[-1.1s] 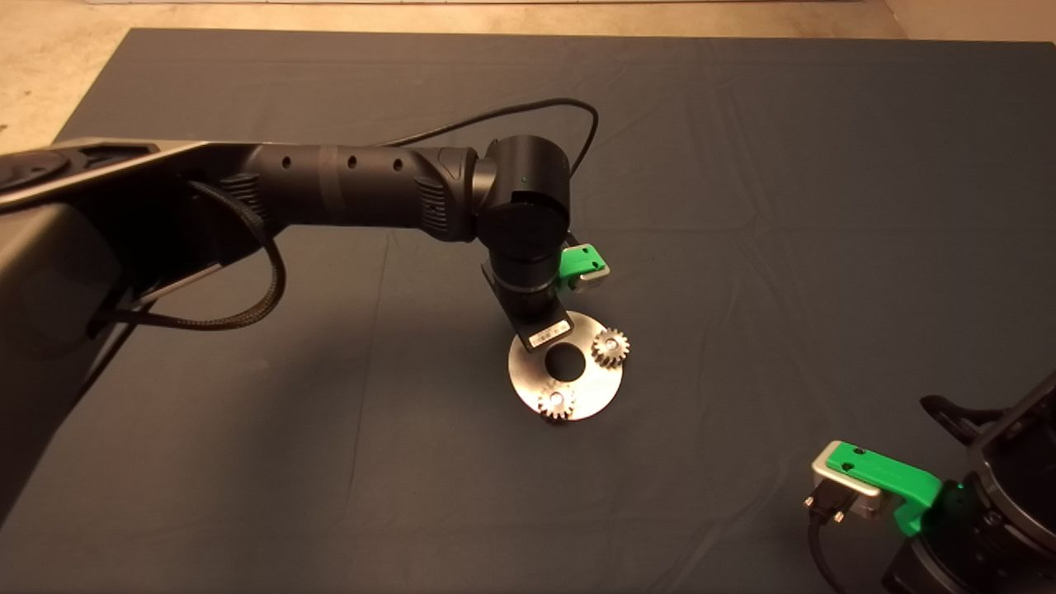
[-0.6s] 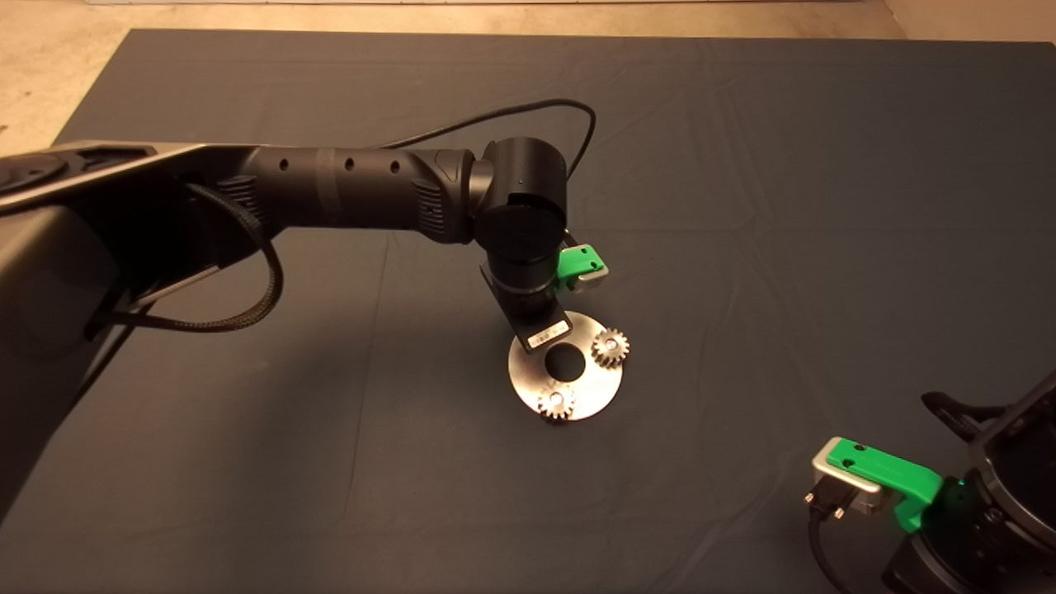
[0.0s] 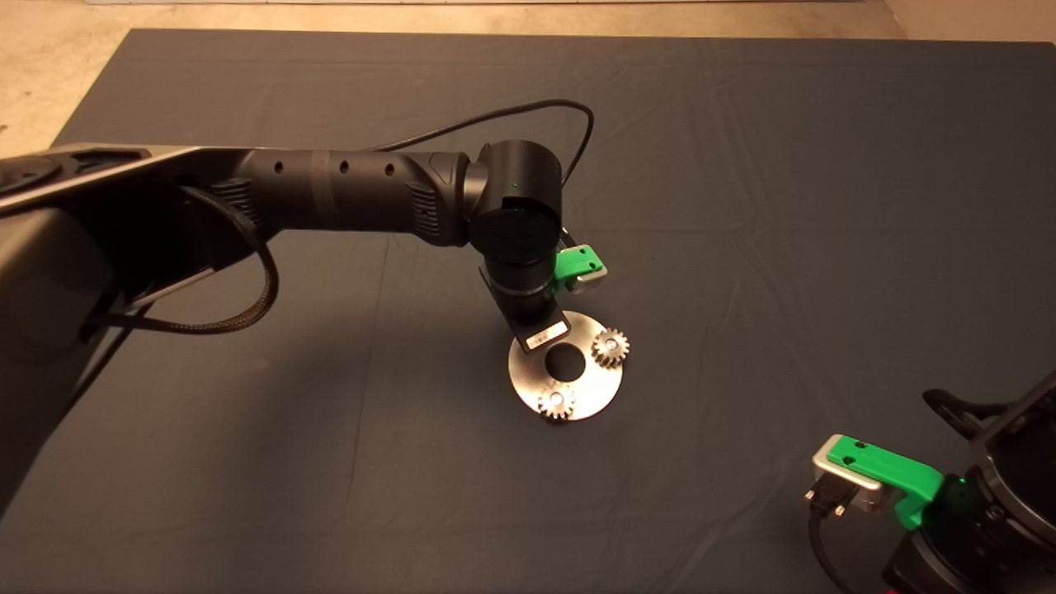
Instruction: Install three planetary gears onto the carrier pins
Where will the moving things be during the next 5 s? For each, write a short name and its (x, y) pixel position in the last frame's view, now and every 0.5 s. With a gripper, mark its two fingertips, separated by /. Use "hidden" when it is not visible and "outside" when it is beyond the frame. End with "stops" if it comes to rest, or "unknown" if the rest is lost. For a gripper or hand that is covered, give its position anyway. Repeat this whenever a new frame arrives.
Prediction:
small silver gear: (556, 401) (560, 404) (563, 408) (565, 408) (568, 410) stops
robot's right gripper: outside/(912, 579) outside/(911, 577) outside/(911, 576) outside/(911, 574) outside/(911, 572) outside/(911, 572) outside/(911, 571) outside/(910, 569) outside/(910, 567) outside/(910, 563) outside/(909, 557)

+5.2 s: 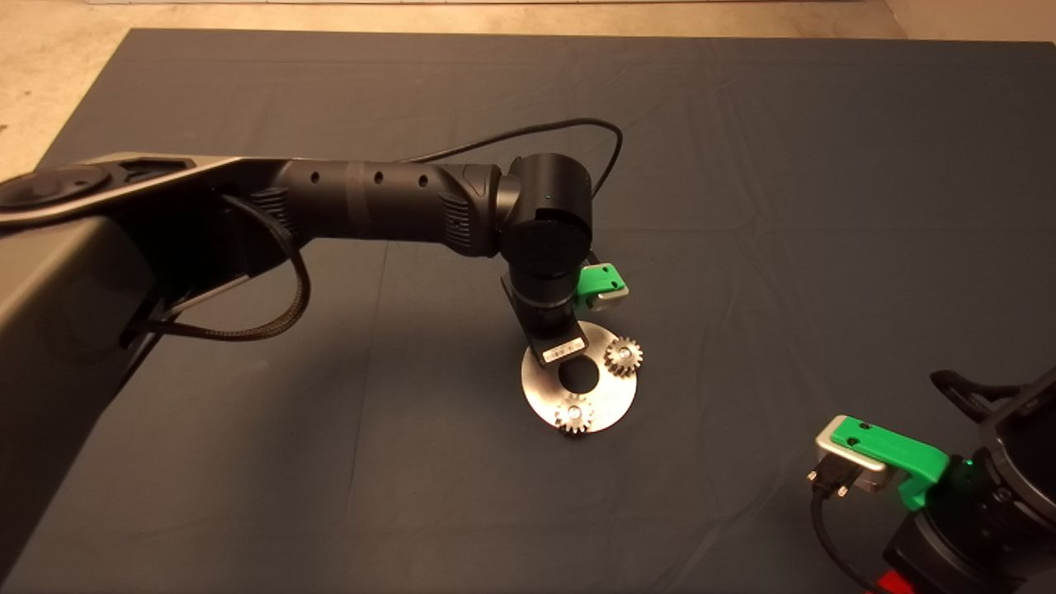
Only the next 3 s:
robot's left gripper: (539, 333)/(552, 357) (541, 319)/(558, 349) (513, 321)/(530, 351) (461, 406)/(477, 441) (399, 525)/(418, 569) outside outside
robot's right gripper: outside/(909, 557) outside/(909, 556) outside/(901, 561) outside outside outside outside

